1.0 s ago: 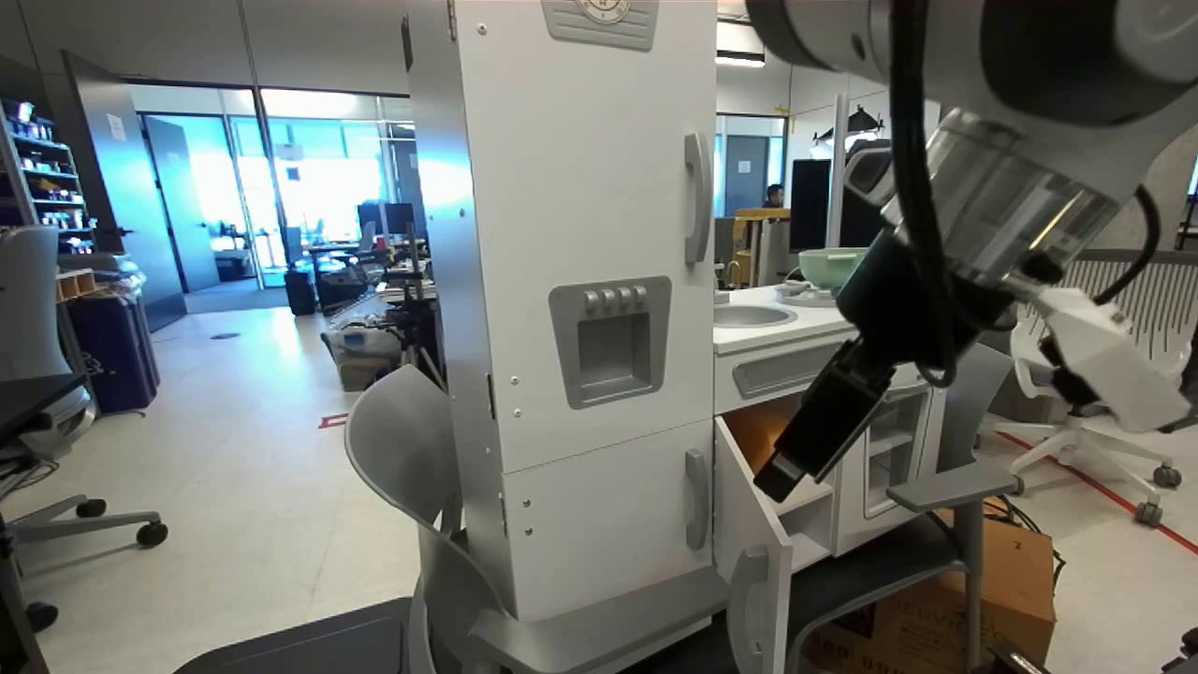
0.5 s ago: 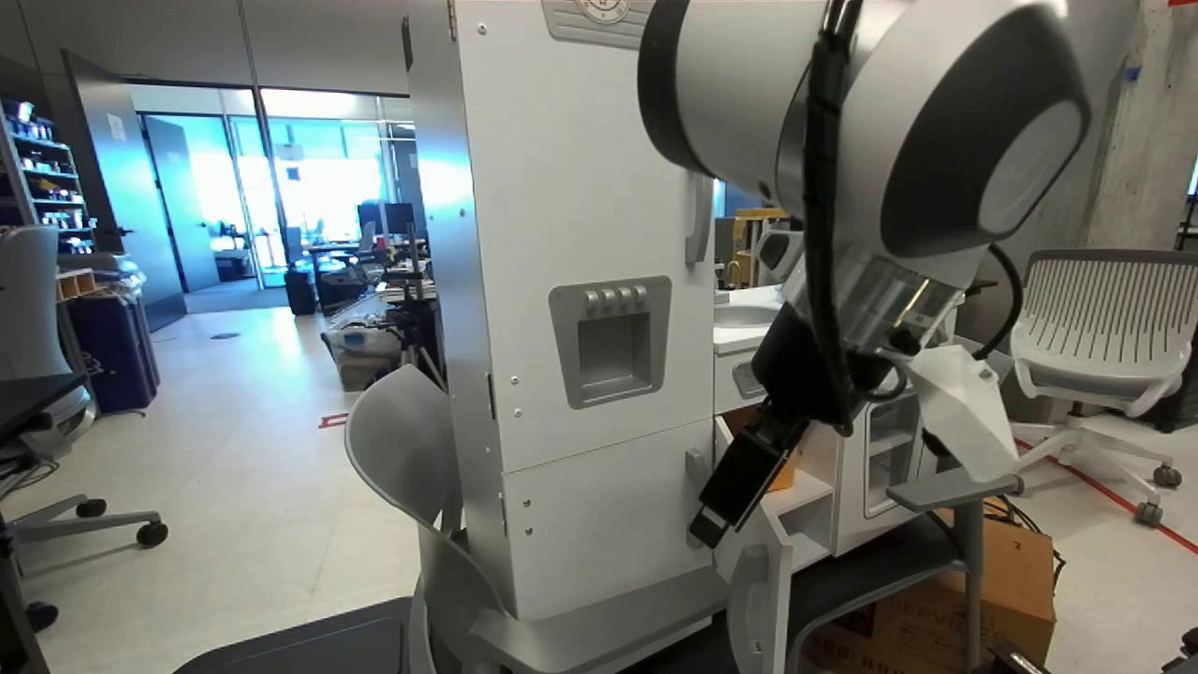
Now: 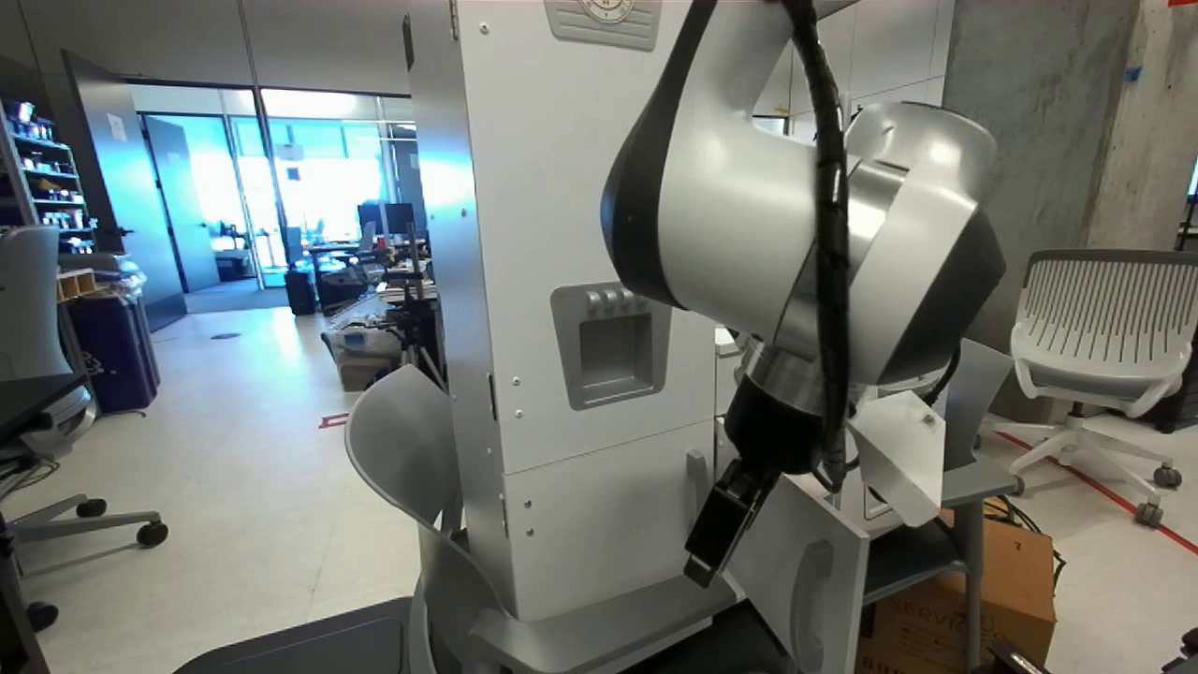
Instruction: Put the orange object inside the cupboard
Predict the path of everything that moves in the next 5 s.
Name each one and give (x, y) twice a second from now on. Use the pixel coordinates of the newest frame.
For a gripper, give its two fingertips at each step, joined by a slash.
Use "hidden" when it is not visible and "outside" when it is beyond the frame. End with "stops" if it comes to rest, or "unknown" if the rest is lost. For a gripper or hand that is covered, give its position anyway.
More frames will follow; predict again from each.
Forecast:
white cupboard door with grey handle: (788, 547) (823, 501) (822, 493) (822, 492) (822, 492) (822, 492) (817, 489) (799, 475) (780, 461) stops
gripper: (734, 520)/(698, 577) (794, 431)/(763, 476) (836, 328)/(805, 359) (858, 324)/(836, 357) (945, 387)/(947, 435) (958, 427)/(953, 473) (914, 444)/(894, 485) (878, 430)/(847, 465) (836, 417)/(802, 447) (837, 415)/(803, 445) (899, 414)/(871, 449)

